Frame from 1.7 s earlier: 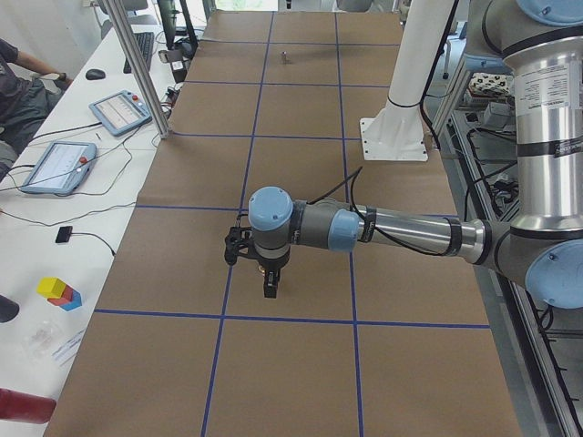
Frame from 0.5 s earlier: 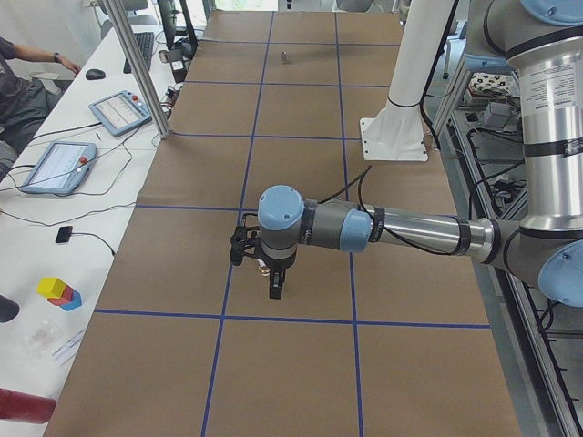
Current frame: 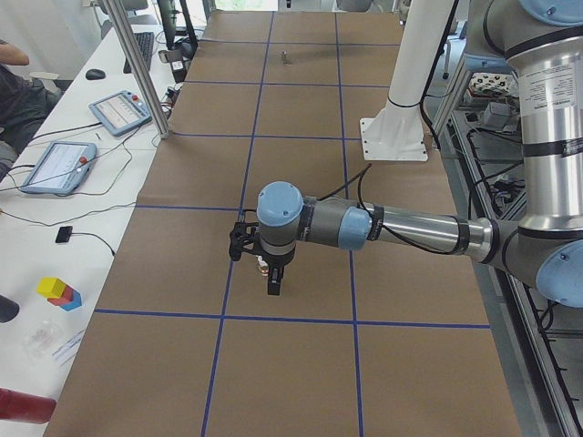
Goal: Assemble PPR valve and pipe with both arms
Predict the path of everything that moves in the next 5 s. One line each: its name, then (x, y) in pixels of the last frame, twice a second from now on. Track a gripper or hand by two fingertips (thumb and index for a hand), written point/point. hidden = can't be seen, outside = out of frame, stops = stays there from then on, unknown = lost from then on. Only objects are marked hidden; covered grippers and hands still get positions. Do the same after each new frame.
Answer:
white and brass PPR valve: (263, 266) (263, 266) (263, 266) (263, 266) (263, 266) (263, 266) (262, 261) (259, 254) (262, 218) (266, 173) (269, 132)
hand on the left: outside outside outside (23, 62)/(30, 65) (42, 70)/(48, 73) (61, 77)/(66, 80) (67, 80)/(73, 83) stops
robot's left gripper: (274, 289)/(279, 257) (269, 275)/(273, 245) (269, 266)/(273, 240) (265, 267)/(269, 244) (266, 266)/(269, 247) (264, 267)/(267, 248) (264, 268)/(267, 252) (263, 259)/(264, 250) (251, 203)/(252, 194) (266, 155)/(268, 148) (270, 126)/(270, 121)

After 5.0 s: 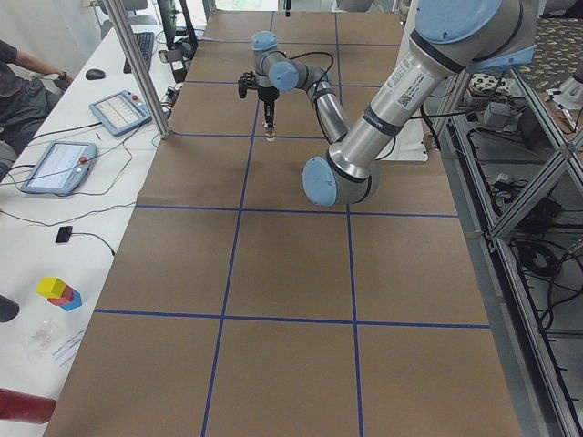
white and brass PPR valve: (270, 132) (263, 127) (261, 125) (263, 127) (265, 129) stops
robot's left gripper: (271, 128)/(271, 122) (261, 119)/(261, 114) (262, 121)/(263, 116) (264, 123)/(264, 118) (265, 125)/(266, 120) (266, 126)/(267, 121) (266, 126)/(267, 121) (266, 129)/(267, 121) (262, 122)/(262, 111) (262, 132)/(264, 120) (262, 141)/(265, 128)
robot's right gripper: (287, 15)/(285, 8) (288, 16)/(286, 9) (288, 16)/(286, 9) (288, 16)/(286, 10) (288, 16)/(287, 10) (289, 16)/(287, 10) (289, 17)/(287, 10) (289, 17)/(287, 10) (289, 20)/(288, 15) (289, 33)/(288, 26) (286, 45)/(286, 38)

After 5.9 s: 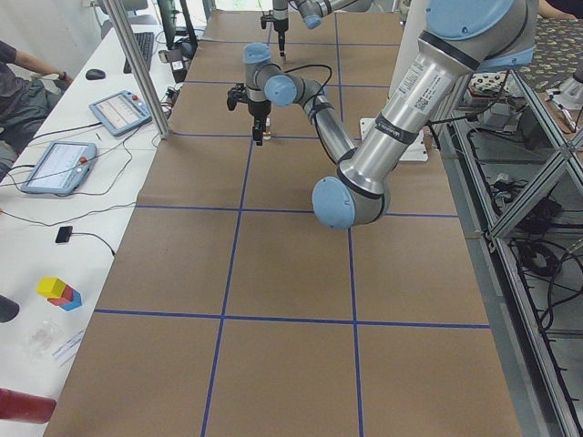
robot's left gripper: (260, 146)/(263, 133) (260, 146)/(263, 134) (260, 146)/(263, 133) (260, 146)/(263, 133) (260, 146)/(263, 133) (260, 146)/(263, 133) (260, 145)/(263, 133) (260, 148)/(264, 136) (262, 164)/(267, 151) (257, 181)/(265, 167) (255, 188)/(265, 170)
robot's right gripper: (281, 55)/(281, 48) (281, 57)/(281, 50) (282, 56)/(282, 50) (282, 57)/(282, 50) (282, 57)/(282, 51) (282, 57)/(282, 52) (281, 56)/(281, 53) (268, 57)/(269, 55) (256, 73)/(258, 71) (257, 90)/(260, 88) (259, 103)/(261, 100)

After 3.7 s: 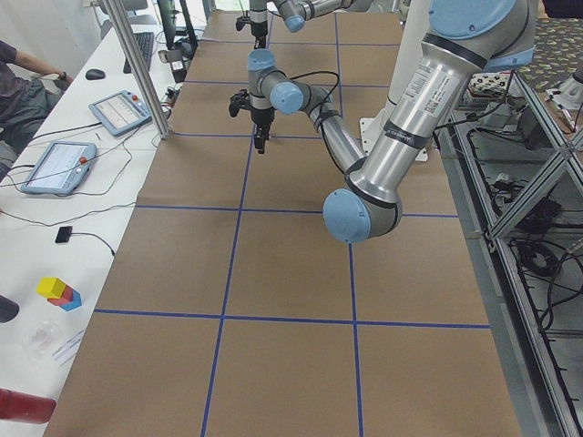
robot's left gripper: (262, 155)/(266, 142) (260, 173)/(267, 160) (255, 186)/(265, 168) stops
robot's right gripper: (260, 63)/(261, 61) (255, 82)/(257, 80) (260, 97)/(262, 94) (260, 105)/(262, 102) (261, 108)/(263, 105) (261, 109)/(263, 106) (261, 110)/(263, 107) stops

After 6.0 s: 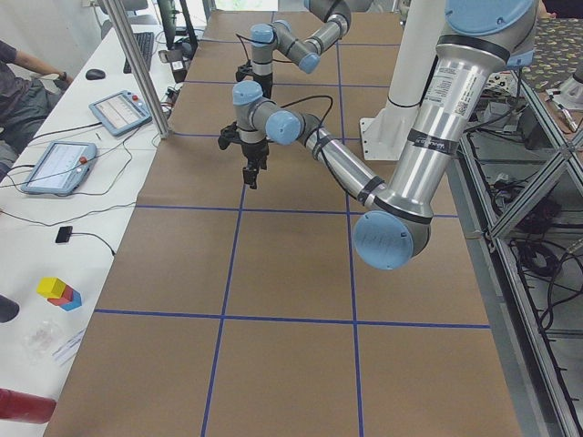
robot's left gripper: (254, 189)/(264, 171) (254, 189)/(264, 171) (254, 187)/(264, 170) (255, 187)/(265, 169) (250, 208)/(262, 188) (246, 251)/(260, 226) (248, 268)/(263, 242) (249, 279)/(262, 251) (247, 280)/(260, 252) (246, 278)/(259, 250) (245, 275)/(259, 248)
robot's right gripper: (261, 116)/(264, 112) (260, 117)/(265, 110) (260, 114)/(267, 103) (271, 88)/(276, 79) (274, 53)/(275, 45) (279, 26)/(278, 18) (283, 15)/(283, 9) stops

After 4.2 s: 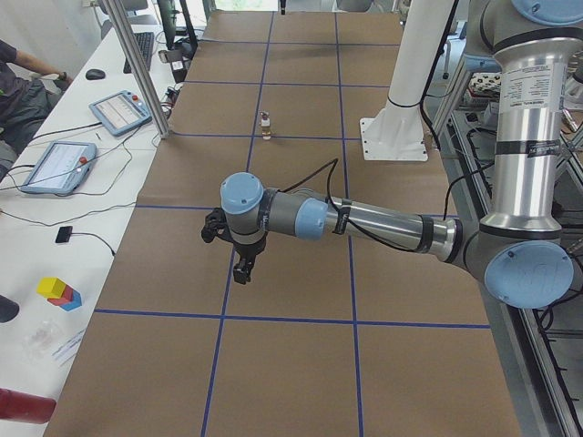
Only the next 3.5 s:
robot's left gripper: (247, 279)/(260, 251) (246, 277)/(259, 249) (245, 275)/(259, 247) (247, 279)/(260, 251) (249, 294)/(261, 264) (248, 301)/(258, 269) stops

